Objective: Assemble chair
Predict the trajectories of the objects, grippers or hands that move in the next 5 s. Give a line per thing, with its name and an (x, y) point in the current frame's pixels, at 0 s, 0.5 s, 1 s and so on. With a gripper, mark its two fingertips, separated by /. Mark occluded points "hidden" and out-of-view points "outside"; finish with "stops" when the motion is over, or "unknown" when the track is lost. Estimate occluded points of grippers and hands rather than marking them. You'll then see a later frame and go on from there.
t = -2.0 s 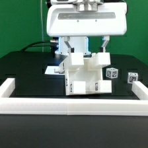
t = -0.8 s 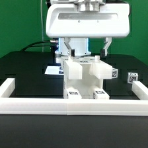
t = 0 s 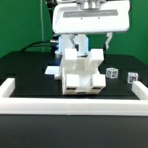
white chair assembly: (81, 72) (81, 72) (82, 76) (83, 78) stops
gripper: (78, 51)/(102, 51) (70, 53)/(94, 53) (67, 57)/(92, 58) (69, 62)/(96, 63) (74, 55)/(101, 55) (82, 48)/(107, 47) (87, 54)/(110, 52) (100, 49)/(121, 48) (109, 50)/(130, 49) (124, 56)/(146, 55) (124, 58)/(145, 58)

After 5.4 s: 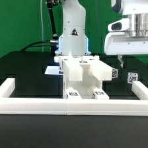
white cube nut with markers: (133, 78) (133, 78) (131, 78) (128, 70) (126, 61) (124, 56) (113, 47) (106, 45) (99, 47) (97, 49) (99, 52)
gripper: (127, 68)/(147, 68) (122, 76)/(142, 77) (125, 78)/(137, 79) (126, 79)/(135, 79) (123, 64)/(132, 64) (120, 56)/(129, 55) (107, 48)/(117, 47) (102, 46)/(112, 45) (90, 49)/(101, 48) (90, 50)/(101, 49) (93, 54)/(103, 53)

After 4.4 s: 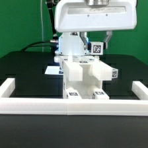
white chair assembly: (84, 78) (85, 78) (85, 78) (85, 78) (85, 78) (85, 78) (85, 78) (86, 78) (87, 78) stops
white cube nut with markers: (97, 48) (99, 52) (99, 54) (99, 54) (98, 54) (98, 54) (98, 54) (99, 54) (100, 55) stops
gripper: (90, 50)/(101, 49) (93, 52)/(103, 52) (92, 55)/(103, 55) (92, 55)/(103, 55) (92, 55)/(103, 55) (92, 55)/(103, 55) (93, 55)/(103, 55) (94, 55)/(103, 56) (97, 55)/(104, 56) (94, 55)/(108, 57) (90, 55)/(113, 56)

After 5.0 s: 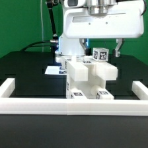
gripper: (90, 55)/(113, 56) (88, 56)/(114, 56) (88, 57)/(112, 55) (95, 57)/(105, 56) (95, 56)/(105, 56) (95, 56)/(105, 57) (96, 56)/(105, 57) (98, 56)/(104, 58) (98, 56)/(107, 58) (94, 56)/(114, 57) (91, 57)/(116, 56)

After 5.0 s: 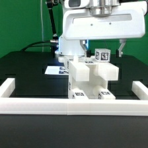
white chair assembly: (89, 78) (89, 78) (89, 78) (91, 78) (92, 78) (94, 78) stops
white cube nut with markers: (102, 55) (102, 55) (102, 55) (104, 56) (106, 56) (108, 56) stops
gripper: (91, 57)/(116, 56) (90, 57)/(115, 56) (97, 57)/(107, 57) (97, 58)/(107, 57) (98, 58)/(107, 58) (105, 58)/(110, 59) (103, 57)/(112, 59) (100, 55)/(121, 57) (97, 55)/(123, 55) (95, 55)/(120, 55) (102, 55)/(113, 55)

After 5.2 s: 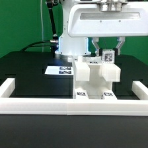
white chair assembly: (94, 78) (95, 78) (97, 78) (99, 78) (99, 78) (99, 78) (99, 78) (99, 78) (98, 78) (99, 78) (100, 78)
white cube nut with markers: (108, 56) (109, 57) (111, 57) (114, 57) (114, 57) (114, 57) (114, 57) (114, 57) (113, 57) (113, 57) (115, 57)
gripper: (102, 55)/(113, 55) (103, 55)/(114, 55) (105, 56)/(114, 56) (107, 56)/(116, 56) (102, 56)/(124, 57) (103, 56)/(129, 56) (102, 56)/(127, 55) (109, 56)/(120, 55) (108, 56)/(120, 56) (108, 56)/(119, 56) (110, 56)/(119, 56)

